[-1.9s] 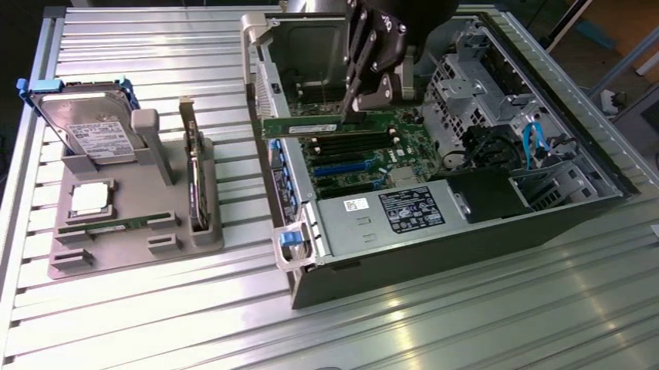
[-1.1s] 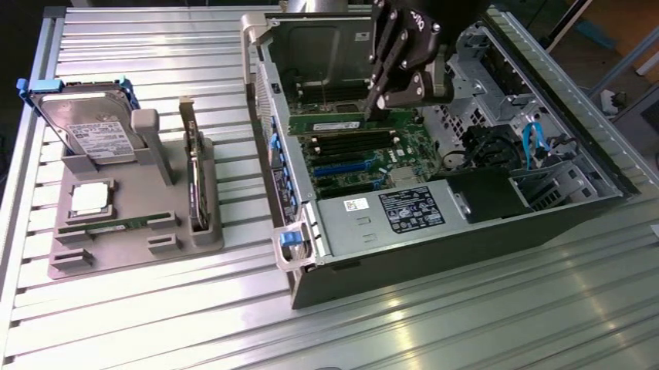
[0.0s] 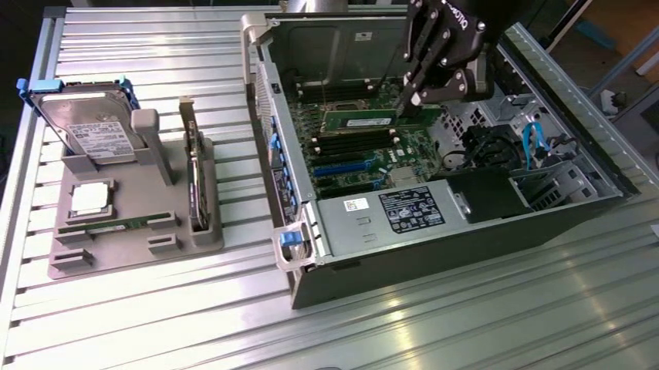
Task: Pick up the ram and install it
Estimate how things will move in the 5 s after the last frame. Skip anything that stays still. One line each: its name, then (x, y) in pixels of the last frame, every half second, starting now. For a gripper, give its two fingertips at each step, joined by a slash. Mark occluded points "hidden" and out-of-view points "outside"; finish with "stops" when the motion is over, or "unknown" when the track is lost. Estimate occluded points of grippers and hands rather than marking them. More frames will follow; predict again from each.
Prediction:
green RAM stick: (382, 119) (394, 118) (400, 116) (398, 113) (394, 105) (390, 99) (386, 92) (382, 84) (379, 76) (376, 70) (373, 64)
gripper: (405, 107)/(406, 109) (418, 106)/(418, 107) (422, 105)/(422, 107) (420, 101)/(420, 103) (416, 94)/(417, 95) (412, 86)/(413, 88) (408, 79)/(409, 81) (404, 71)/(405, 72) (400, 63)/(401, 65) (396, 56)/(397, 57) (394, 51)/(394, 52)

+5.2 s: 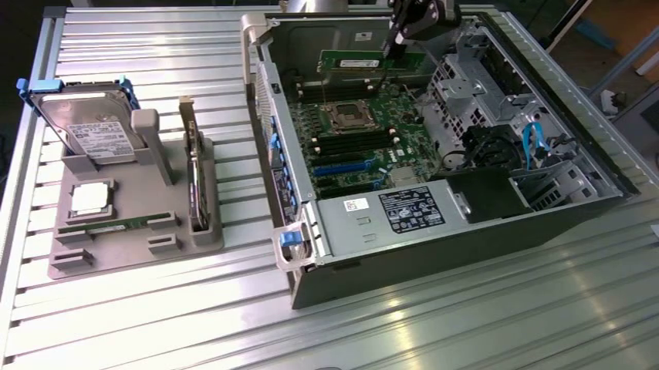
green RAM stick: (371, 62) (371, 62) (371, 62) (371, 62) (367, 73) (366, 77) (362, 82) (360, 82) stops
gripper: (392, 49)/(393, 50) (392, 48)/(392, 49) (392, 48)/(392, 49) (392, 48)/(392, 49) (387, 62)/(387, 63) (386, 64)/(387, 65) (382, 69)/(383, 70) stops

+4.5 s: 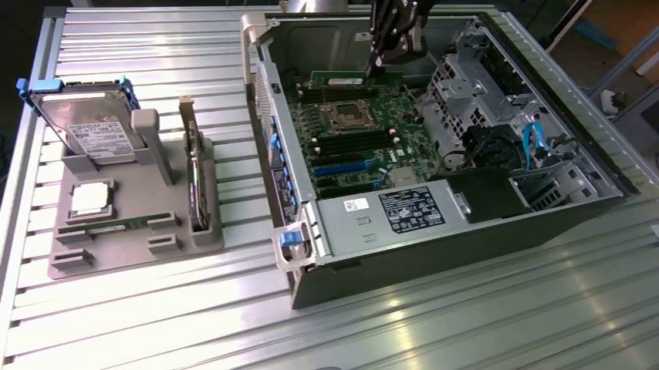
green RAM stick: (356, 79) (357, 79) (358, 79) (361, 80) (363, 80) (364, 81) (364, 82) (364, 84) (363, 88) stops

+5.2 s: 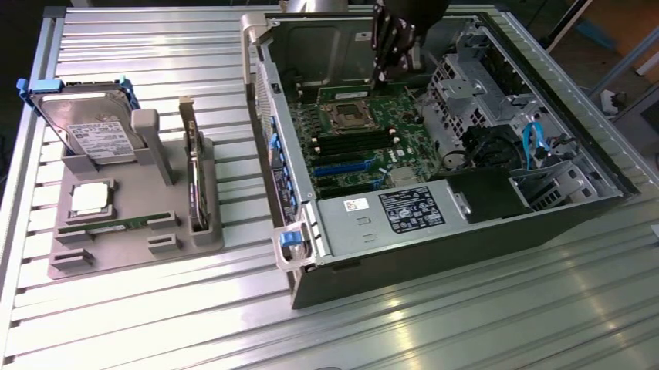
green RAM stick: (361, 92) (361, 93) (360, 94) (360, 94) (360, 95) (366, 95) (370, 95) (373, 95) (372, 96) (371, 100) (369, 103)
gripper: (378, 79)/(379, 80) (378, 81)/(379, 82) (378, 81)/(378, 82) (378, 81)/(378, 83) (377, 82)/(378, 83) (382, 81)/(383, 83) (389, 81)/(389, 82) (389, 81)/(389, 82) (388, 83)/(389, 84) (388, 86)/(388, 87) (386, 91)/(386, 92)

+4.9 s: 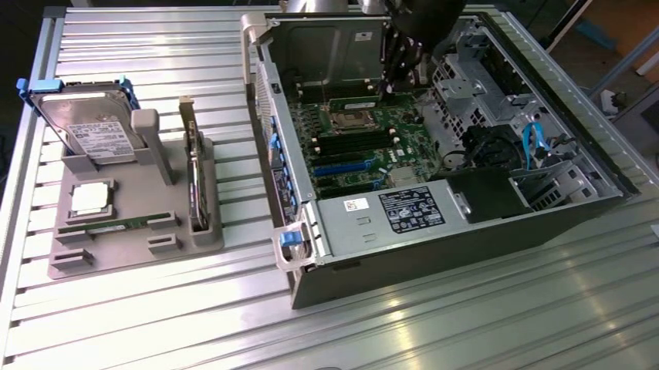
green RAM stick: (370, 103) (369, 106) (368, 109) (367, 113) (366, 117) (365, 120) (364, 122) (364, 123) (362, 124) stops
gripper: (386, 90)/(387, 91) (385, 93)/(385, 95) (384, 97)/(384, 98) (383, 100)/(383, 101) (382, 104)/(382, 105) (381, 107)/(381, 108) (380, 110)/(381, 111) (380, 111)/(380, 112) (380, 111)/(380, 113) (377, 112)/(378, 113) (373, 112)/(373, 113)

